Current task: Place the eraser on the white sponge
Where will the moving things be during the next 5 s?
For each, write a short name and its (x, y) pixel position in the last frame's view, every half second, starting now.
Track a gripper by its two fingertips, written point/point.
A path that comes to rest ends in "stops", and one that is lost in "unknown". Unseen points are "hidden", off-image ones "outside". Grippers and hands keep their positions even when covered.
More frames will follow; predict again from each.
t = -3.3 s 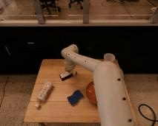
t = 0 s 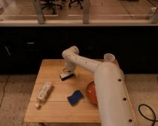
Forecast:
black and white eraser: (68, 75) (68, 75) (68, 75) (68, 75) (68, 75) (69, 75) (67, 75) (66, 75) (65, 75) stops
robot's right gripper: (76, 76)/(64, 70) (75, 76)/(63, 71) (74, 76)/(62, 69) (73, 76)/(62, 68) (72, 76)/(62, 69) (68, 74)/(65, 72) (67, 73)/(66, 72) (65, 73)/(64, 73) (64, 73)/(63, 73) stops

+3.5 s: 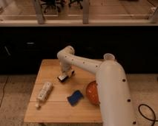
black and white eraser: (66, 75) (65, 75) (65, 75) (65, 75) (64, 77) (65, 78) (67, 81) (69, 85) (70, 89) (71, 94) (72, 96)
robot's right gripper: (65, 73)/(64, 73) (64, 73)/(63, 73) (64, 72)/(63, 72) (63, 73)/(63, 72) (63, 74)/(62, 74) (64, 76)/(63, 76) (66, 79)/(65, 78) (68, 82)/(68, 82) (70, 87)/(69, 86) (70, 91)/(69, 91) (72, 93)/(71, 92)

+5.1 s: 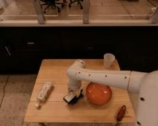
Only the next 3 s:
robot's right gripper: (72, 93)/(71, 92) (73, 94)/(72, 94) (72, 95)/(72, 94) (73, 96)/(70, 94) (78, 98)/(65, 92) (78, 98)/(64, 91) (78, 98)/(63, 91)

